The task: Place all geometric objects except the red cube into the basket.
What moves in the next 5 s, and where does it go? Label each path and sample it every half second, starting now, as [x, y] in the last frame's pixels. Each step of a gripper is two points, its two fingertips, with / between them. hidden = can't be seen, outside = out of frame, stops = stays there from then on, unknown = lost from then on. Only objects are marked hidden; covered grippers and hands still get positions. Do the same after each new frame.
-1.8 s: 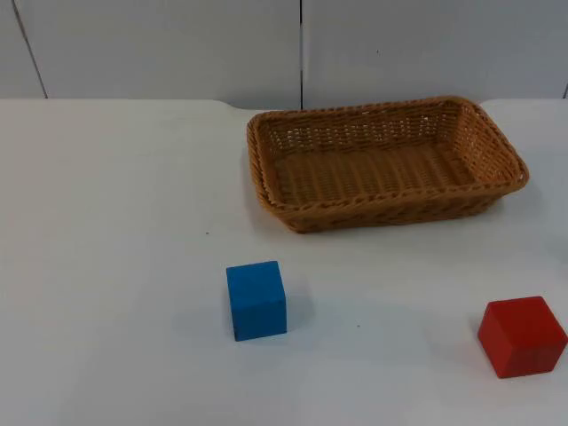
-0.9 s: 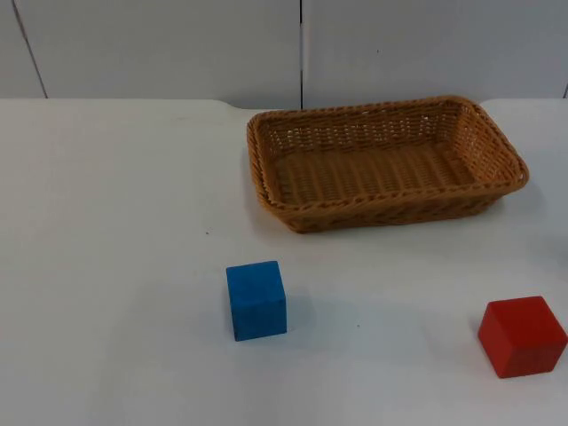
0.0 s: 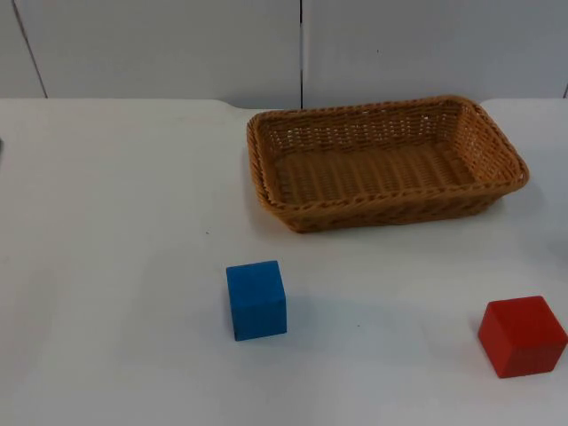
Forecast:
blue cube: [257, 300] [257, 300] [257, 300] [257, 300] [252, 297] [232, 281] [217, 269] [285, 146] [318, 144] [336, 150] [336, 163]
left gripper: outside [87, 225]/[204, 228] [125, 259]/[239, 256] [164, 293]/[273, 283] [194, 313]/[296, 304] [193, 275]/[271, 298] [190, 248]/[252, 293] [261, 127]/[319, 167] [295, 127]/[346, 162] [313, 133]/[361, 165] [310, 139]/[362, 171]

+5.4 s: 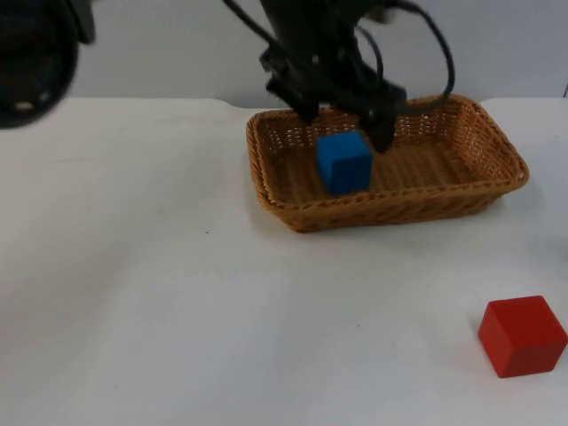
left gripper: [309, 122]/[382, 151] [263, 123]/[344, 153] [217, 124]/[307, 156] [158, 147]/[238, 175] [79, 203]/[122, 218] [0, 259]/[6, 262] [0, 271]/[4, 274] stops
right gripper: outside outside outside outside outside outside outside outside outside [561, 254]/[566, 249] [563, 243]/[566, 236]

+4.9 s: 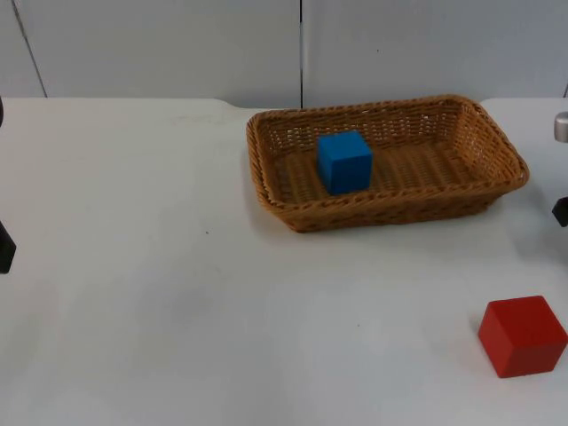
green ball: hidden hidden hidden [503, 96] [461, 152] [454, 180] stops
right gripper: [566, 256]/[566, 250] [544, 188]/[565, 180] [520, 120]/[561, 110] [474, 108]/[523, 97] [436, 158]/[482, 148] [423, 167]/[487, 155] outside outside outside outside outside

